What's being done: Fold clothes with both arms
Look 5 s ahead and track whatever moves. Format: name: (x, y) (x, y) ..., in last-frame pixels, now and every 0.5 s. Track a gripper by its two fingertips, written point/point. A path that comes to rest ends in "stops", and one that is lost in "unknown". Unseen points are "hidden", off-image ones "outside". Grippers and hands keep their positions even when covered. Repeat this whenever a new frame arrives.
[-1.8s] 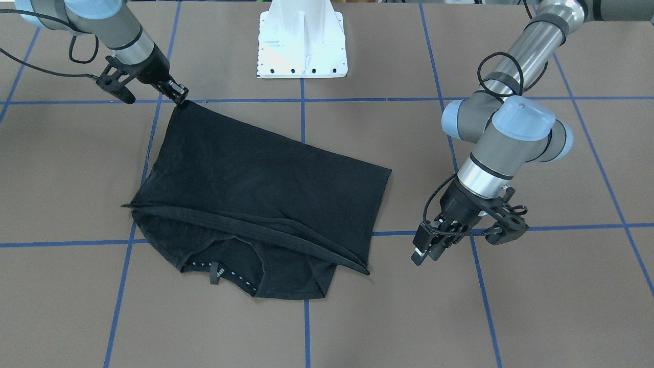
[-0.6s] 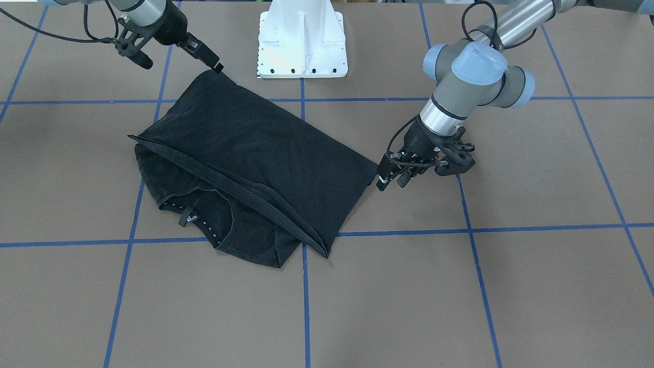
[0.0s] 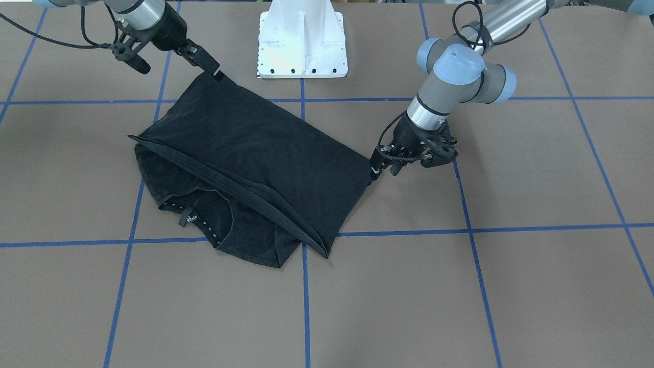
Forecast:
black T-shirt: (251, 171) (251, 171) (251, 171) (251, 171) (255, 173) (265, 180) (275, 194) (285, 215) (294, 236) (299, 248) (299, 248)
robot's left gripper: (388, 171)/(370, 175) (388, 171)/(371, 175) (384, 169)/(369, 173) (382, 168)/(369, 171) (376, 169)/(374, 169) (382, 177)/(381, 178) (398, 238)/(398, 238) (377, 321)/(376, 321) (383, 349)/(382, 350) (414, 359)/(384, 364) (429, 325)/(396, 328)
robot's right gripper: (220, 82)/(197, 68) (219, 84)/(197, 70) (219, 85)/(196, 70) (219, 85)/(196, 70) (219, 84)/(197, 70) (218, 86)/(196, 71) (215, 90)/(194, 76) (215, 95)/(194, 81) (223, 106)/(203, 93) (243, 126)/(220, 112) (255, 127)/(226, 120)

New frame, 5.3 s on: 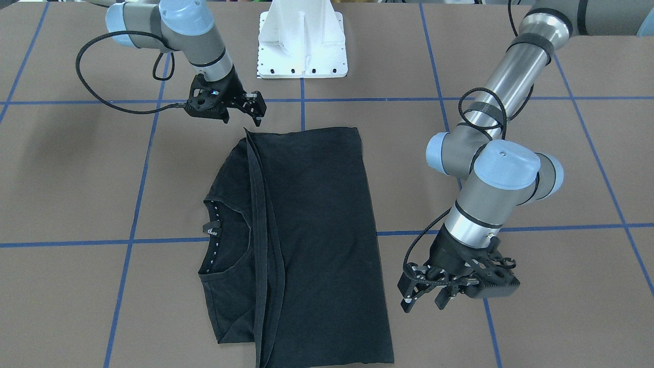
black T-shirt: (299, 248) (299, 248) (299, 248) (299, 248) (296, 243) (291, 238) (288, 234) stops
robot's left gripper: (437, 307)/(405, 309) (442, 299)/(412, 301) (445, 297)/(415, 300) (445, 296)/(415, 299) (445, 296)/(415, 299) (444, 296)/(414, 299) (444, 296)/(414, 299) (444, 293)/(414, 296) (447, 279)/(418, 280) stops
robot's right gripper: (259, 124)/(229, 121) (256, 131)/(234, 135) (258, 140)/(239, 146) (253, 148)/(246, 149) (246, 149)/(245, 149) (231, 138)/(231, 138) (234, 129)/(216, 131) (258, 135)/(223, 138) (257, 153)/(224, 157) (246, 158)/(225, 160) (241, 159)/(222, 161)

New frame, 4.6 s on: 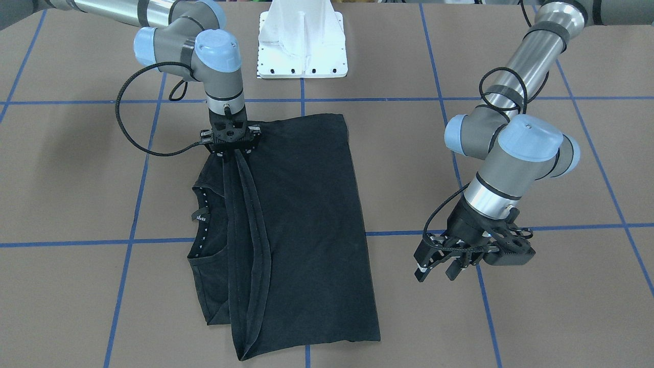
robot's left gripper: (448, 277)/(419, 278) (448, 277)/(419, 278) (449, 278)/(420, 279) (448, 278)/(419, 278) (448, 277)/(419, 278) (448, 277)/(419, 278) (448, 277)/(419, 278) (448, 277)/(419, 278) (450, 277)/(421, 278) (450, 277)/(421, 277) (451, 265)/(423, 265)
robot's right gripper: (245, 158)/(226, 160) (240, 159)/(221, 161) (209, 153)/(189, 155) (220, 145)/(199, 144) (244, 140)/(224, 129) (236, 142)/(218, 128) (235, 144)/(218, 130) (234, 146)/(218, 133) (233, 146)/(221, 136) (228, 141)/(227, 141) (230, 133)/(229, 133)

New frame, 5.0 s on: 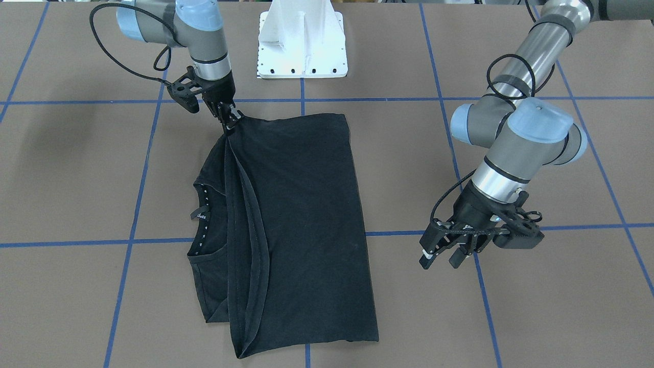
black T-shirt: (288, 232) (284, 226) (280, 220) (278, 216) (278, 216) (278, 216) (278, 216) (277, 215) (275, 207) (271, 192) (272, 210)
robot's left gripper: (451, 266)/(423, 267) (434, 198)/(414, 198) (381, 132)/(365, 132) (357, 110)/(341, 112) (347, 100)/(332, 103) (342, 103)/(327, 106) (338, 106)/(328, 108) (331, 107)/(331, 107) (329, 100)/(329, 101) (322, 72)/(321, 72) (331, 109)/(331, 109)
robot's right gripper: (230, 134)/(229, 133) (221, 122)/(221, 122) (220, 117)/(219, 117) (220, 116)/(220, 116) (221, 114)/(221, 114) (221, 114)/(221, 114) (221, 114)/(220, 114) (219, 115)/(219, 115) (219, 115)/(218, 114) (213, 95)/(212, 95) (202, 133)/(201, 133)

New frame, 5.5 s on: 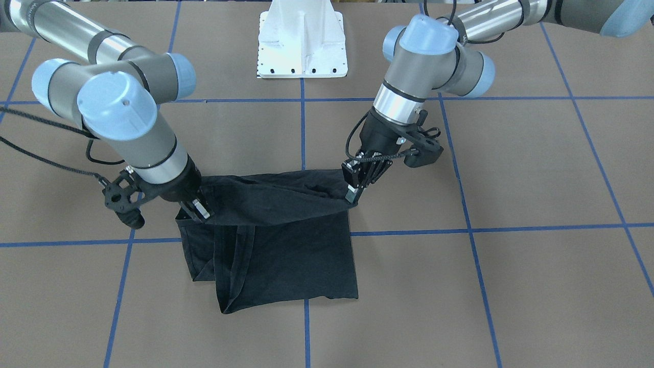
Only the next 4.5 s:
robot's left gripper: (351, 200)/(350, 200) (382, 279)/(375, 282) (410, 289)/(379, 304) (438, 272)/(398, 273) (604, 249)/(553, 237) outside outside outside stops
robot's right gripper: (207, 218)/(207, 217) (220, 309)/(211, 300) (232, 343)/(201, 313) (146, 346)/(111, 322) outside outside outside outside stops

